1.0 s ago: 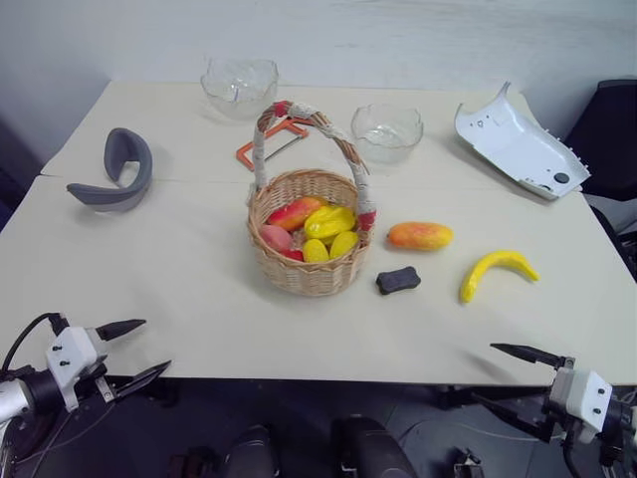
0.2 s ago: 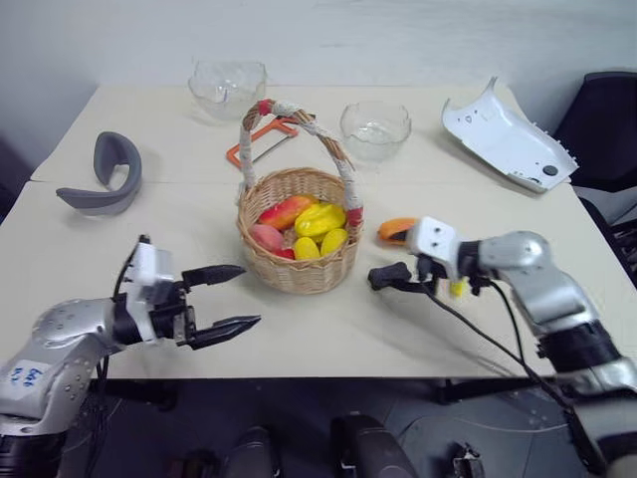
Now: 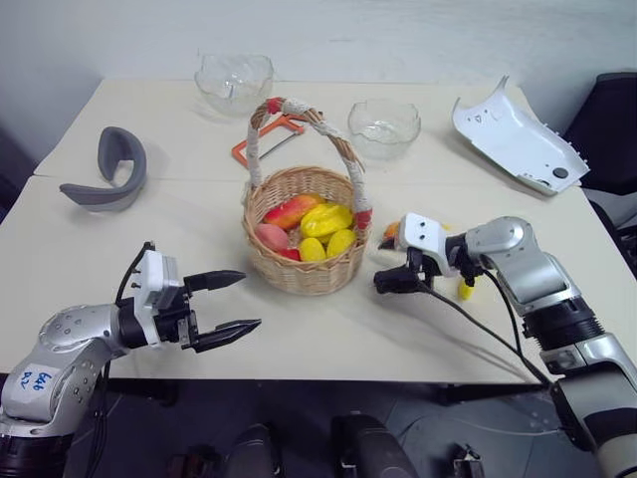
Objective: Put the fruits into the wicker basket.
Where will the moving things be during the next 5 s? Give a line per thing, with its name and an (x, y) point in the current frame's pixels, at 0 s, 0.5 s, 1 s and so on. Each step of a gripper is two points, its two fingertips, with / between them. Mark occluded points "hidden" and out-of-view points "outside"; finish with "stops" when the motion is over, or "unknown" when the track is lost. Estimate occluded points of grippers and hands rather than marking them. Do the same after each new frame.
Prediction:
dark grey eraser: (396, 280) (401, 290) (577, 290) (581, 293) (585, 297) hidden hidden hidden hidden (595, 304) (568, 287)
orange-yellow papaya: (416, 235) (416, 232) (422, 235) (415, 232) (408, 229) (407, 228) (420, 228) (342, 173) (316, 208) (295, 234) (274, 241)
yellow banana: (493, 266) (493, 261) (498, 266) (490, 262) (482, 258) (492, 260) (491, 259) (483, 258) (488, 260) (492, 259) (469, 251)
wicker basket: (307, 218) (307, 216) (315, 217) (307, 216) (300, 215) (306, 216) (304, 216) (297, 216) (300, 216) (304, 215) (285, 218)
left gripper: (246, 276)/(262, 321) (246, 278)/(260, 326) (279, 272)/(290, 325) (270, 261)/(284, 312) (262, 250)/(278, 300) (238, 241)/(263, 284) (232, 240)/(260, 281) (214, 229)/(244, 270) (233, 247)/(257, 292) (256, 262)/(275, 313) (264, 266)/(279, 318)
right gripper: (378, 247)/(375, 283) (380, 285)/(379, 301) (552, 275)/(553, 288) (525, 236)/(512, 261) (497, 196)/(471, 235) (398, 214)/(389, 242) (413, 214)/(402, 238) (337, 154)/(328, 187) (428, 181)/(409, 218) (527, 236)/(497, 274) (563, 284)/(527, 321)

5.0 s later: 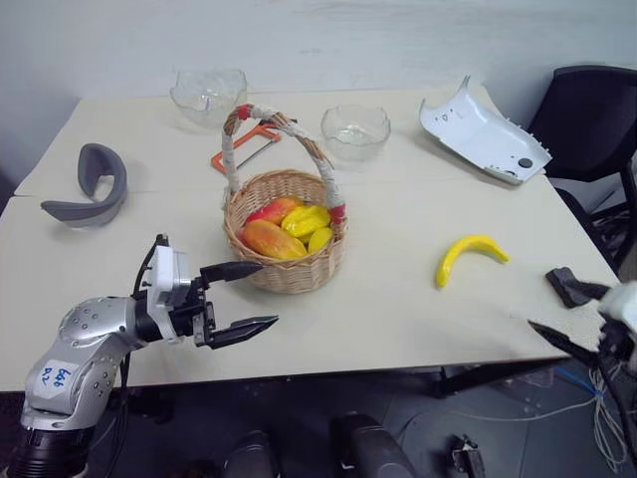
dark grey eraser: (568, 287) (581, 296) hidden hidden (580, 292) (575, 288) hidden (566, 283) (577, 290) stops
orange-yellow papaya: (274, 241) (277, 245) (274, 245) (272, 245) (272, 244) (272, 244) (279, 245) (267, 242) (285, 210) (342, 202) (398, 194)
yellow banana: (469, 251) (478, 255) (422, 206) (366, 157) (300, 156) (283, 204) (284, 219) (273, 218) (291, 185) (352, 183) (414, 181)
wicker basket: (285, 218) (289, 219) (287, 219) (284, 218) (285, 216) (284, 216) (291, 217) (278, 216) (301, 172) (361, 175) (421, 177)
left gripper: (264, 266)/(279, 318) (261, 267)/(279, 316) (242, 259)/(266, 304) (223, 252)/(253, 292) (210, 255)/(242, 290) (199, 263)/(232, 296) (198, 256)/(229, 292) (212, 244)/(241, 284) (224, 231)/(253, 272) (216, 243)/(245, 281) (209, 255)/(238, 291)
right gripper: (563, 284)/(527, 321) (500, 233)/(478, 266) (445, 191)/(429, 215) (389, 148)/(380, 165) (329, 135)/(322, 153) (347, 154)/(335, 185) (421, 177)/(407, 216) (326, 198)/(308, 229) (352, 170)/(345, 179) (390, 199)/(379, 222) (427, 227)/(412, 265)

